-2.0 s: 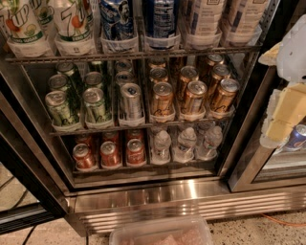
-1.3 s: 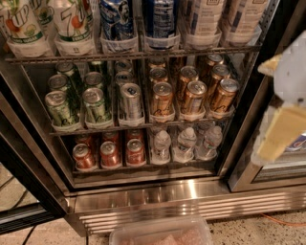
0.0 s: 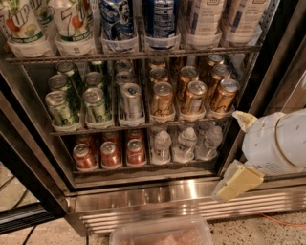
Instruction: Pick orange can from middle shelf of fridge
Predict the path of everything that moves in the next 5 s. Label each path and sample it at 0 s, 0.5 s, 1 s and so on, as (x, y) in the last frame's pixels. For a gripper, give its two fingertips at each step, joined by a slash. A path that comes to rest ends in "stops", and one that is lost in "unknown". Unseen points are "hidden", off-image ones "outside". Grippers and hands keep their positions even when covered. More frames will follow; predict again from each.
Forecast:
robot gripper: (215, 198)/(233, 113) (194, 199)/(224, 123) (176, 184)/(216, 122) (170, 165)/(205, 120) (171, 156)/(197, 124) (170, 151)/(193, 124) (163, 148)/(191, 120) (155, 139)/(187, 113) (151, 132)/(185, 107) (148, 129)/(183, 105) (147, 125)/(180, 104)

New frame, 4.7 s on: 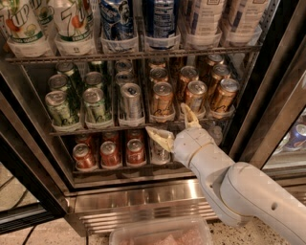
robot gripper: (147, 128)/(182, 104) (148, 123)/(178, 104) (149, 119)/(175, 104) (149, 116)/(175, 101) (149, 113)/(176, 99) (148, 111)/(175, 98) (149, 110)/(176, 97) (149, 107)/(177, 95) (148, 105)/(177, 93) stops

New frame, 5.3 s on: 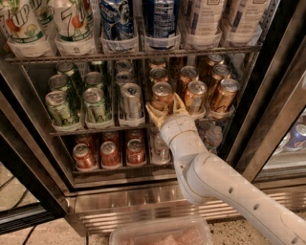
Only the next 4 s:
orange can: (162, 100) (161, 102) (160, 101) (161, 104) (164, 115) (166, 125) (167, 134) (158, 136) (147, 143)
orange can: (158, 86) (159, 85) (159, 86) (160, 90) (163, 97) (163, 99) stops
orange can: (157, 74) (157, 74) (157, 74) (158, 78) (159, 83) (159, 84) stops
robot gripper: (147, 104)/(175, 94) (147, 104)/(174, 93) (144, 103)/(172, 90) (145, 106)/(174, 93) (149, 120)/(177, 104) (151, 133)/(179, 113) (153, 146)/(180, 122) (146, 152)/(169, 122) (138, 161)/(155, 127)

